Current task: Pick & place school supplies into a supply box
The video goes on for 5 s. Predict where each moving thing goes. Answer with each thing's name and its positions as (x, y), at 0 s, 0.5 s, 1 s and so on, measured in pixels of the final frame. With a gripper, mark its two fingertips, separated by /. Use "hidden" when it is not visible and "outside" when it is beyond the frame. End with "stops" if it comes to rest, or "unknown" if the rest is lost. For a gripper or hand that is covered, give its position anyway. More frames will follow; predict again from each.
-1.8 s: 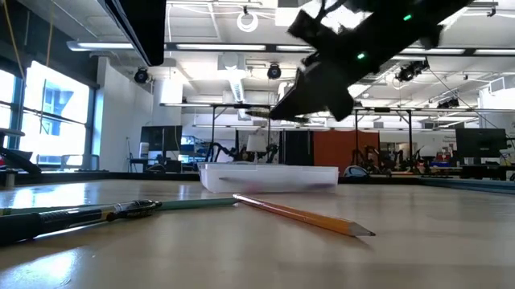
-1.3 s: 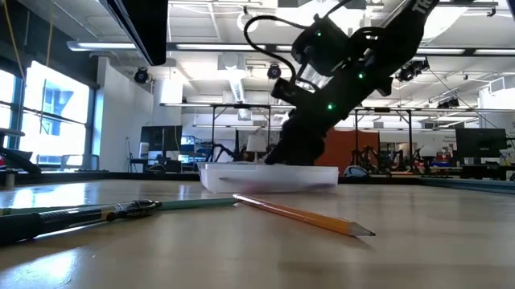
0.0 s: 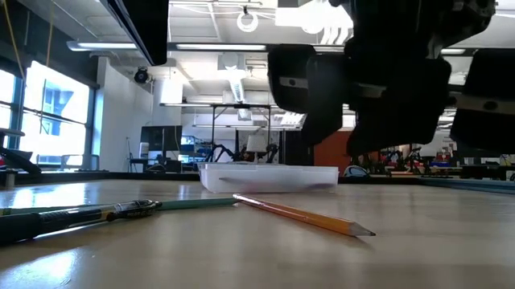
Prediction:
orange pencil: (304, 216) (300, 208) (295, 201) (295, 199) (295, 199) (295, 199) (295, 199) (295, 199) (295, 199) (288, 184) (279, 164)
robot's left gripper: (157, 62)/(160, 61) (147, 63)/(151, 61) (149, 63)/(152, 62) (158, 62)/(162, 61) (170, 60)/(175, 58) (177, 58)/(181, 57) (194, 56)/(199, 55) (194, 70)/(199, 69) stops
robot's right gripper: (345, 147)/(311, 138) (341, 220)/(303, 209) (337, 228)/(306, 221) (298, 152)/(287, 155) (341, 171)/(335, 172) (348, 85)/(345, 86) (355, 64)/(349, 69) (324, 138)/(311, 140) (309, 212)/(301, 206) (302, 215)/(301, 215) (281, 130)/(281, 130)

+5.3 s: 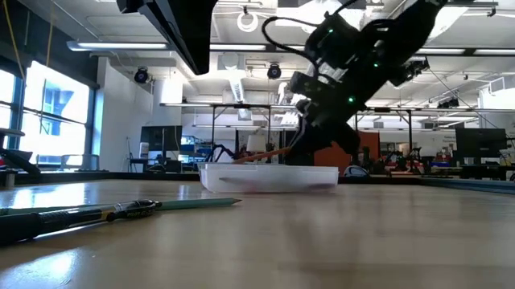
green pencil: (121, 207) (121, 207) (121, 207) (127, 205) (110, 191) (119, 188) (125, 188) stops
black gel pen with clear barrel: (72, 218) (72, 218) (72, 218) (72, 218) (72, 219) (69, 220) (82, 208) (146, 148) (210, 88) (256, 126) (279, 182)
robot's left gripper: (200, 72)/(205, 71) (197, 72)/(202, 71) (186, 23)/(190, 20) outside outside stops
robot's right gripper: (286, 157)/(286, 156) (280, 152)/(276, 148) (260, 111)/(247, 112) (170, 214)/(164, 206) (158, 208)/(152, 202) (133, 165)/(120, 154) (97, 228)/(87, 213) (127, 248)/(126, 246) (224, 90)/(223, 90) (281, 128)/(281, 128) (279, 141)/(279, 137)

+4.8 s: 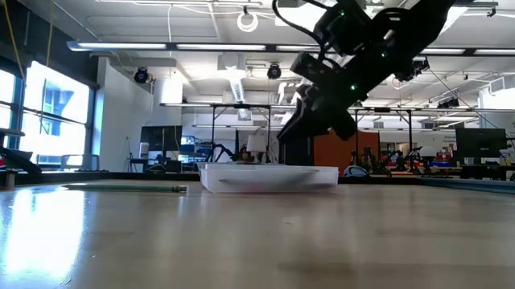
robot's left gripper: outside outside (136, 16)/(138, 15) (129, 118)/(132, 119) (158, 134)/(160, 134) (161, 147)/(164, 146) (181, 155)/(179, 155) (167, 188)/(168, 189) (147, 208)/(148, 209) (151, 208)/(152, 210) (163, 210)/(166, 213)
robot's right gripper: (280, 141)/(279, 138) (261, 108)/(261, 107) (319, 24)/(313, 29) (366, 3)/(355, 12) (374, 17)/(363, 25) (373, 22)/(363, 29) (372, 20)/(362, 28) (366, 14)/(356, 22) stops

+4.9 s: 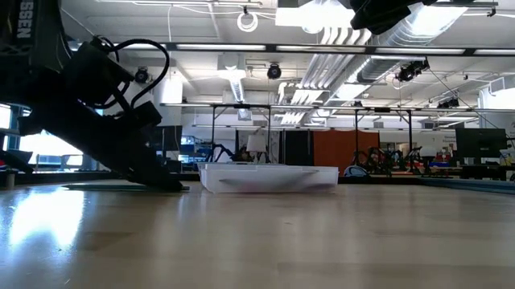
green pencil: (126, 187) (117, 188) (117, 189) (117, 188) (178, 148) (233, 123) (266, 157) hidden hidden hidden hidden
robot's left gripper: (161, 210)/(164, 212) (166, 211)/(167, 212) (169, 206)/(170, 206) (174, 191)/(175, 191) (204, 133)/(207, 132) (281, 126)/(285, 126) (309, 165)/(315, 166) (307, 149)/(317, 151) (232, 78)/(236, 73) outside outside
robot's right gripper: (366, 13)/(356, 21) (366, 14)/(357, 22) (366, 14)/(357, 22) (367, 14)/(356, 22) (367, 14)/(356, 22) (366, 14)/(356, 21) (369, 16)/(359, 24) (371, 19)/(360, 26) (371, 30)/(360, 36) (374, 43)/(363, 50) (373, 41)/(362, 47)

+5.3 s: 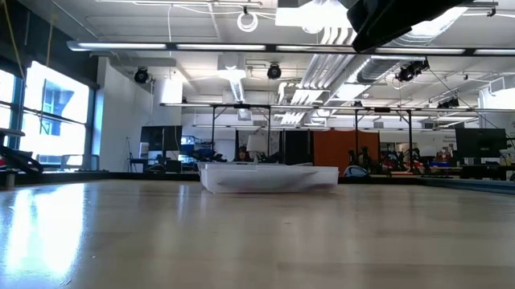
solid black click pen: hidden hidden hidden hidden hidden hidden hidden (171, 197) (171, 197) (176, 179) (223, 108)
robot's left gripper: outside outside outside outside outside (90, 196)/(97, 197) (179, 222)/(188, 223) (195, 218)/(210, 221) (196, 224)/(213, 229) (224, 192)/(228, 192) (269, 111)/(272, 111)
robot's right gripper: (370, 38)/(359, 44) (366, 34)/(356, 40) (366, 34)/(356, 40) (364, 30)/(353, 37) (361, 27)/(350, 33) (359, 24)/(348, 31) stops

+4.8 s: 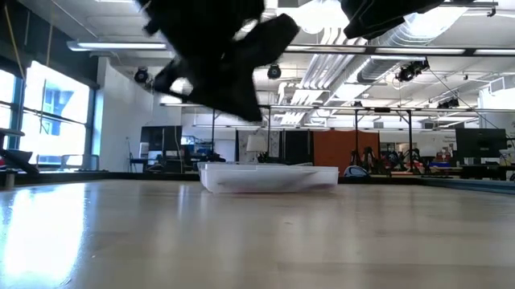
black gel pen with clear barrel: (283, 181) (283, 181) (283, 181) (283, 181) (283, 181) (283, 181) (292, 182) (309, 183) (313, 183) stops
solid black click pen: (206, 103) (249, 116) (253, 183) (253, 185) (253, 185) (253, 185) (261, 185) (273, 186) (278, 186) stops
translucent plastic supply box: (269, 177) (269, 177) (269, 177) (269, 177) (269, 177) (269, 177) (276, 178) (290, 176) (295, 178) stops
robot's left gripper: (253, 121)/(257, 121) (280, 134)/(282, 135) (283, 163)/(290, 164) (256, 105)/(256, 106) (218, 121)/(218, 121) (209, 161)/(209, 161) (216, 175)/(217, 175) (240, 169)/(241, 168) (251, 134)/(252, 134) (238, 127)/(239, 127) (231, 167)/(231, 167)
robot's right gripper: (362, 23)/(351, 30) (381, 9)/(367, 20) (391, 6)/(375, 17) outside (318, 68)/(318, 68) (297, 165)/(297, 165) (300, 173)/(300, 173) (309, 196)/(309, 196) (311, 196)/(311, 196) (313, 196)/(313, 196) (315, 197)/(315, 197)

